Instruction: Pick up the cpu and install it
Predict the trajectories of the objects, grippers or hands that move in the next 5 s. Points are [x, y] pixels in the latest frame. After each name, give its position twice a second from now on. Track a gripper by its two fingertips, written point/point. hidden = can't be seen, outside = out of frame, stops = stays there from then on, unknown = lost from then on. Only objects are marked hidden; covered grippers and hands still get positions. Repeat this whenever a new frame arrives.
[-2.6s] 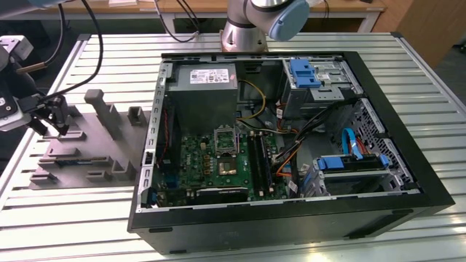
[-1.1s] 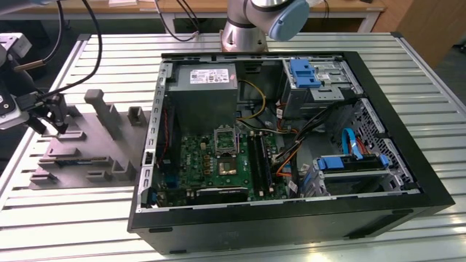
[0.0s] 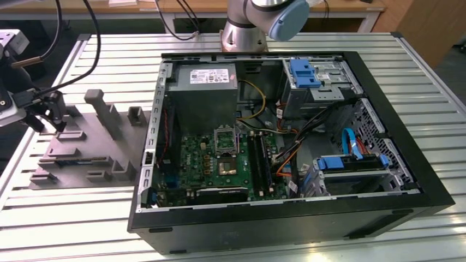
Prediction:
silver square CPU chip: [51, 129] [51, 128] [50, 128] [50, 128] [49, 128] [49, 127] [48, 126] [47, 125] [45, 123] stops
gripper: [64, 136]/[46, 137] [64, 135]/[46, 136] [64, 135]/[46, 136] [63, 135]/[45, 136] [63, 135]/[45, 136] [63, 134]/[45, 135] [62, 133]/[44, 134] [61, 132]/[42, 133] [59, 130]/[41, 131] stops

